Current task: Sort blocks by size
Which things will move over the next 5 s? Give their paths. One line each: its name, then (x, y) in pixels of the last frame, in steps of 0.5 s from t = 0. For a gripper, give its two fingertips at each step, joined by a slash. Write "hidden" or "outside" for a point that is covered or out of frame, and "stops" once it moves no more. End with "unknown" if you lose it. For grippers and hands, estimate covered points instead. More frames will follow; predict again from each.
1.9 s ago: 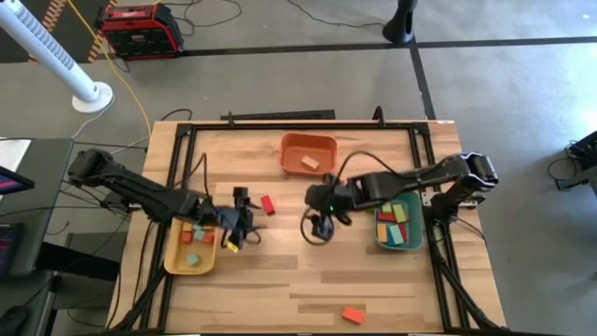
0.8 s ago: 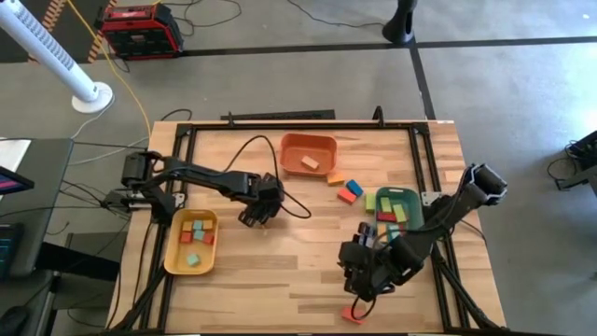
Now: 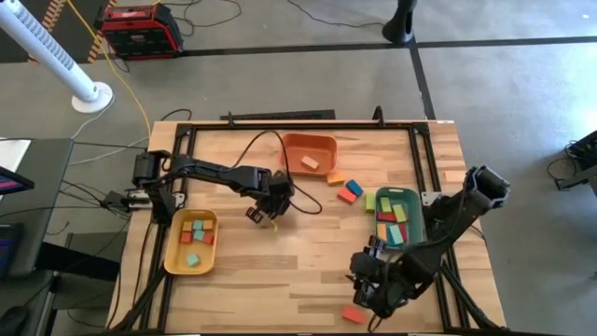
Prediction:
red rectangular block: hidden (306, 176) (304, 169) (301, 163) (295, 165) (294, 164) hidden (293, 164) stops
red-orange rectangular block: (354, 315) (354, 315) (354, 315) (353, 315) (352, 316) (352, 316) (344, 311) (337, 276) (332, 236) (321, 193) (312, 157)
robot's left gripper: (278, 198)/(274, 204) (305, 172)/(301, 178) (301, 157)/(299, 164) (299, 157)/(297, 164) (298, 154)/(296, 165) (300, 155)/(298, 166) (303, 190)/(298, 202) (283, 225)/(278, 237) (269, 247)/(265, 260) (259, 256)/(256, 269) (259, 257)/(255, 271)
robot's right gripper: (346, 276)/(351, 259) (357, 293)/(363, 276) (352, 311)/(358, 294) (351, 324)/(355, 306) (350, 327)/(354, 310) (349, 324)/(353, 309) (342, 315)/(344, 304) (338, 282)/(340, 271) (330, 235)/(333, 225) (316, 184)/(321, 174) (312, 161)/(317, 153)

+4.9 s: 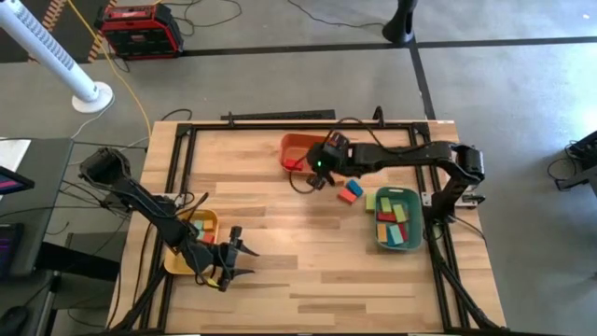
robot's right gripper: (313, 162)/(319, 154) (311, 150)/(317, 143) (312, 155)/(318, 149) (311, 156)/(317, 149) (308, 158)/(315, 149) (331, 171)/(339, 160) (352, 189)/(360, 181) (350, 190)/(359, 182) (348, 195)/(355, 189) (336, 190)/(342, 184) (308, 169)/(314, 163)

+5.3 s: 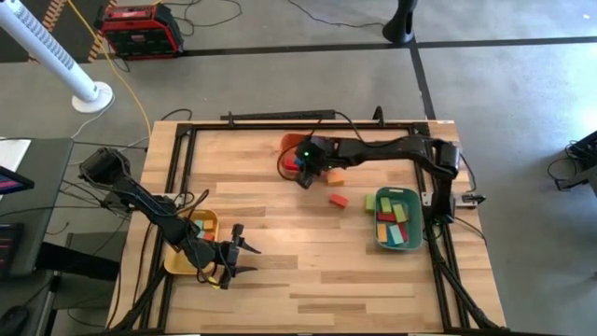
robot's right gripper: (300, 168)/(305, 161) (298, 158)/(304, 152) (296, 159)/(303, 150) (309, 174)/(315, 161) (329, 196)/(335, 182) (342, 203)/(347, 189) (333, 204)/(338, 190) (334, 211)/(339, 197) (335, 210)/(341, 196) (323, 209)/(329, 195) (343, 203)/(350, 189)

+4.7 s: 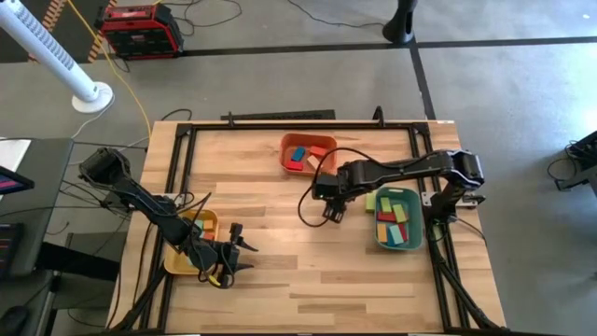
lime green rectangular block: (370, 203) (370, 203) (370, 203) (369, 205) (369, 209) (369, 212) (368, 215) hidden hidden hidden (368, 215)
robot's left gripper: (258, 253)/(254, 266) (261, 255)/(257, 268) (260, 255)/(257, 269) (260, 255)/(256, 268) (260, 254)/(256, 268) (261, 253)/(257, 266) (269, 230)/(268, 243) (287, 201)/(286, 214) (328, 196)/(325, 208) (349, 190)/(345, 201) (339, 195)/(335, 205)
robot's right gripper: (332, 203)/(338, 190) (354, 202)/(361, 189) (366, 197)/(375, 186) (364, 200)/(375, 193) (366, 204)/(377, 197) (346, 212)/(356, 207) (341, 223)/(349, 215) (346, 260)/(354, 247) (354, 282)/(363, 269) (357, 290)/(366, 276) (358, 291)/(366, 277)

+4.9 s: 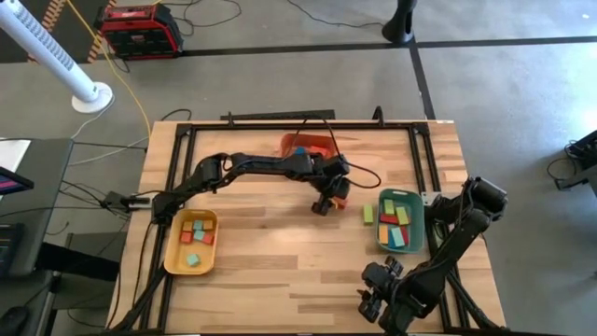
red rectangular block: hidden hidden hidden hidden (298, 169) (295, 169) (289, 166) (285, 163) (285, 163) hidden hidden
red-orange rectangular block: (339, 201) (339, 204) (337, 209) hidden (298, 148) (294, 154) (287, 154) (283, 152) (283, 152) hidden (282, 151)
robot's left gripper: (341, 193)/(337, 204) (339, 196)/(335, 206) (338, 207)/(334, 213) (333, 193)/(329, 199) (297, 144)/(295, 151) (288, 150)/(287, 157) (281, 143)/(279, 152) (280, 134)/(279, 143) (320, 154)/(318, 165) (344, 163)/(344, 175) (341, 170)/(341, 181)

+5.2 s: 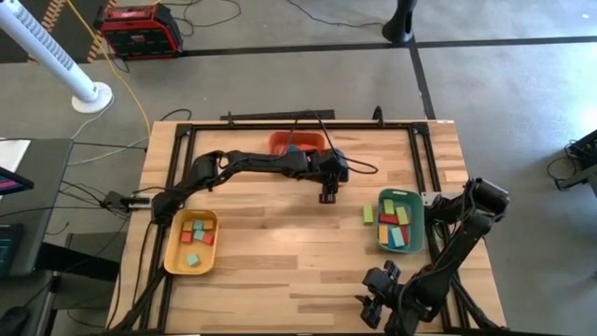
light orange rectangular block: hidden hidden hidden (340, 187) hidden hidden hidden (288, 156) (286, 155) (285, 156) hidden
robot's left gripper: (339, 174)/(339, 184) (333, 175)/(333, 185) (335, 180)/(334, 189) (336, 182)/(335, 188) (336, 177)/(335, 184) (316, 152)/(315, 159) (283, 135)/(284, 142) (282, 151)/(282, 158) (281, 150)/(282, 160) (289, 150)/(289, 162) (324, 185)/(318, 197)
robot's right gripper: (355, 297)/(363, 283) (354, 297)/(361, 283) (353, 297)/(361, 283) (352, 298)/(360, 284) (352, 298)/(360, 284) (354, 299)/(361, 285) (354, 299)/(361, 284) (354, 299)/(361, 283) (353, 297)/(360, 283) (347, 291)/(353, 275) (342, 295)/(350, 280)

